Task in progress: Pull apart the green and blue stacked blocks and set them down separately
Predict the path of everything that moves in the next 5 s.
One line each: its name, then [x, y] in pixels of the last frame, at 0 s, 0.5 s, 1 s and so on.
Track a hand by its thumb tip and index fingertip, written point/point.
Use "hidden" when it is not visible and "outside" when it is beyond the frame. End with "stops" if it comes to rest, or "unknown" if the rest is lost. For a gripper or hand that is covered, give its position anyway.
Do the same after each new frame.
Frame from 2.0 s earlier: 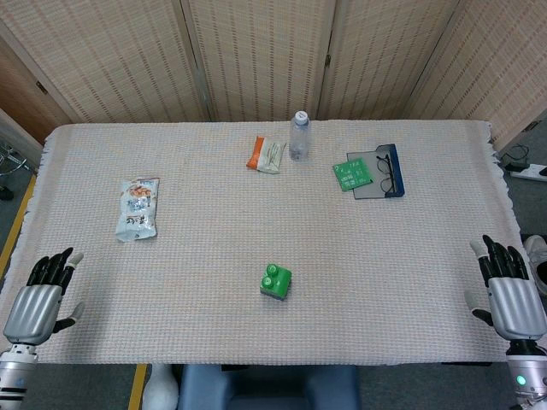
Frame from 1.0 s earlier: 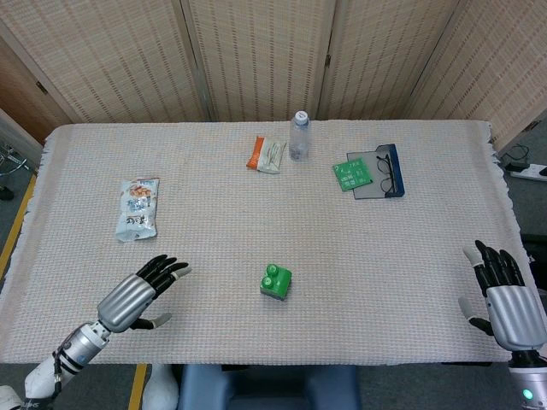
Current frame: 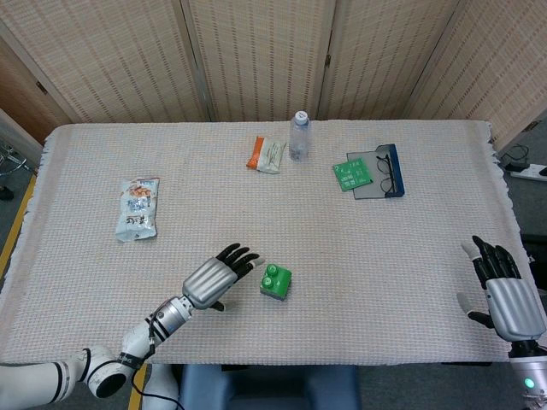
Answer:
green block: [276, 281] [276, 281] [276, 281] [276, 281] [274, 284] [274, 278] [269, 278] [262, 270] [255, 261] stops
blue block: [276, 287] [276, 287] [276, 287] [276, 287] [274, 289] [276, 283] [273, 281] [269, 273] [264, 262] stops
left robot hand: [235, 304]/[263, 261] [249, 302]/[282, 262] [254, 302]/[287, 266] [257, 302]/[288, 268] [258, 300]/[286, 269] [262, 294]/[285, 262] [259, 296]/[277, 259] [253, 289]/[268, 250] [247, 279]/[261, 238] stops
right robot hand: [459, 294]/[463, 243] [461, 294]/[465, 243] [460, 294]/[465, 243] [459, 294]/[464, 243] [458, 293]/[463, 242] [457, 293]/[462, 242] [443, 296]/[445, 246] [394, 292]/[392, 242] [344, 284]/[338, 238] [299, 277]/[291, 231] [280, 273]/[273, 228]

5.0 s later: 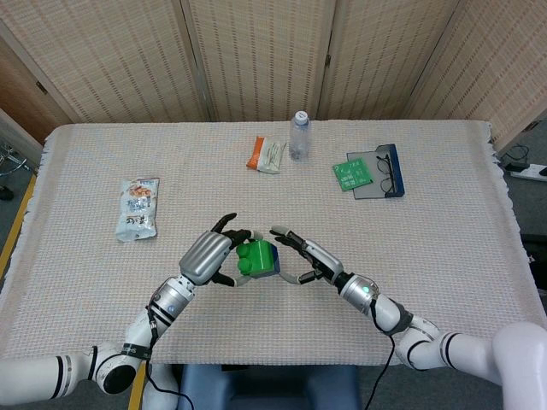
green block: [256, 258] [258, 258] [257, 258] [259, 256] [263, 253] [248, 250] [222, 257] [216, 266] [220, 275] stops
blue block: [266, 261] [267, 261] [267, 261] [268, 261] [271, 261] [285, 260] [327, 257] [353, 266] [359, 269] [352, 266] [352, 266]
left robot hand: [249, 278]/[262, 237] [250, 278]/[263, 237] [250, 278]/[263, 237] [251, 277]/[265, 236] [254, 274]/[267, 232] [240, 271]/[252, 230] [215, 275]/[226, 238] [209, 285]/[218, 249] [209, 294]/[222, 255] [201, 289]/[216, 238] [146, 286]/[158, 236]
right robot hand: [280, 273]/[273, 228] [271, 276]/[263, 235] [266, 277]/[261, 239] [268, 276]/[264, 242] [272, 276]/[270, 244] [288, 275]/[281, 244] [332, 272]/[320, 242] [358, 280]/[347, 250] [365, 283]/[352, 254] [376, 275]/[364, 229] [432, 270]/[428, 220]

